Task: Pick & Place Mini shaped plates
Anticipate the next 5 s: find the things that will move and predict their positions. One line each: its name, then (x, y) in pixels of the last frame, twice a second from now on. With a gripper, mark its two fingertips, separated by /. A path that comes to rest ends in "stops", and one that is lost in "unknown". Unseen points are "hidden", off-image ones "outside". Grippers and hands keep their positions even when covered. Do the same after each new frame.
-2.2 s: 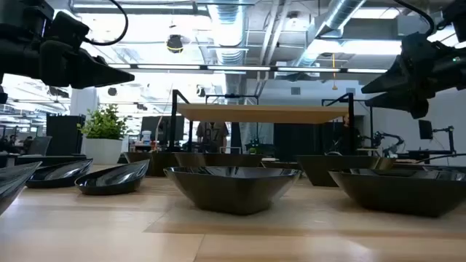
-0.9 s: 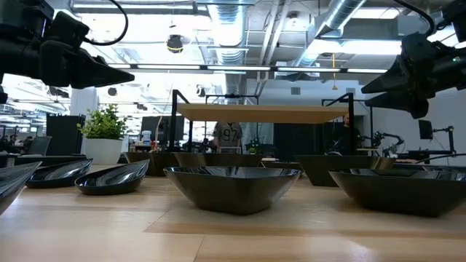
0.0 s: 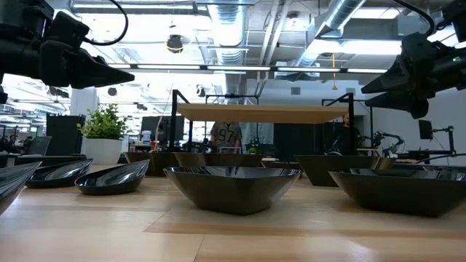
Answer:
robot's left gripper: (135, 80)/(130, 79) (135, 80)/(130, 79) (135, 80)/(130, 79) (136, 69)/(132, 63) (136, 61)/(133, 50) (139, 23)/(131, 7) (125, 65)/(126, 46) (87, 46)/(91, 19) (80, 92)/(97, 79) (57, 133)/(76, 127) (52, 155)/(69, 152)

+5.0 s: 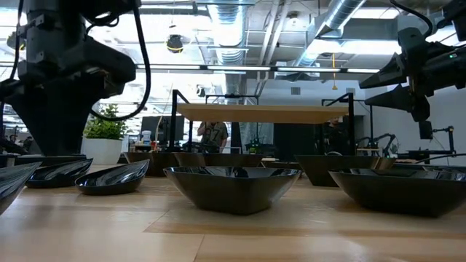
black teardrop mini plate: (58, 175) (58, 175) (58, 175) (58, 175) (58, 175) (58, 155) (114, 51) (182, 8) (212, 13) (228, 29) (223, 61)
robot's left gripper: (52, 155)/(69, 152) (58, 168)/(74, 166) (64, 167)/(74, 166) (64, 171)/(74, 170) (68, 171)/(73, 170) (68, 153)/(68, 153) (128, 44)/(129, 44) (203, 28)/(203, 28) (216, 22)/(216, 22) (226, 33)/(226, 33) (218, 64)/(218, 64)

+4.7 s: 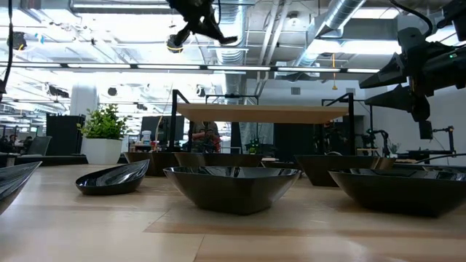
black teardrop mini plate: (226, 40) (220, 76) (210, 98) (207, 102) (207, 103) (207, 103) hidden hidden hidden hidden hidden
robot's left gripper: (224, 43)/(224, 43) (218, 79)/(218, 79) (207, 99)/(207, 99) (205, 107)/(205, 107) (207, 106)/(207, 106) (206, 106)/(206, 106) (205, 107)/(207, 106) (202, 102)/(206, 99) (179, 43)/(183, 38) outside (64, 11)/(75, 6)

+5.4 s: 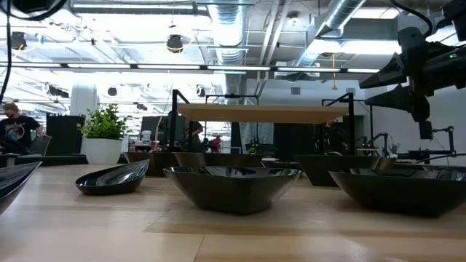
black teardrop mini plate: hidden hidden hidden hidden hidden hidden hidden hidden hidden (79, 36) (168, 20)
robot's left gripper: outside outside outside outside outside outside outside outside outside (82, 56)/(82, 55) (163, 35)/(163, 35)

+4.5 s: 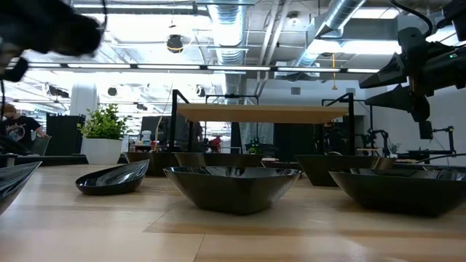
black teardrop mini plate: (79, 36) (168, 20) hidden hidden hidden hidden hidden (186, 15) (191, 37) (196, 57) (202, 75)
robot's left gripper: (82, 56)/(82, 55) (163, 35)/(163, 35) outside outside outside outside (181, 14)/(181, 14) (179, 32)/(179, 32) (191, 44)/(191, 44) (194, 59)/(194, 59) (207, 79)/(207, 79)

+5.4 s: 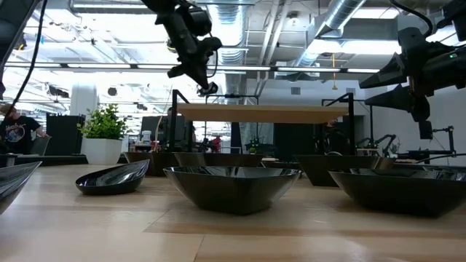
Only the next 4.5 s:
black teardrop mini plate: (208, 90) (208, 94) (208, 99) (208, 101) (208, 102) (208, 103) hidden hidden hidden hidden
robot's left gripper: (205, 88)/(206, 88) (207, 94)/(207, 94) (205, 98)/(205, 98) (203, 103)/(203, 103) (204, 103)/(204, 103) (203, 104)/(204, 103) (203, 88)/(207, 85) (171, 17)/(175, 10) (64, 14)/(73, 6) outside

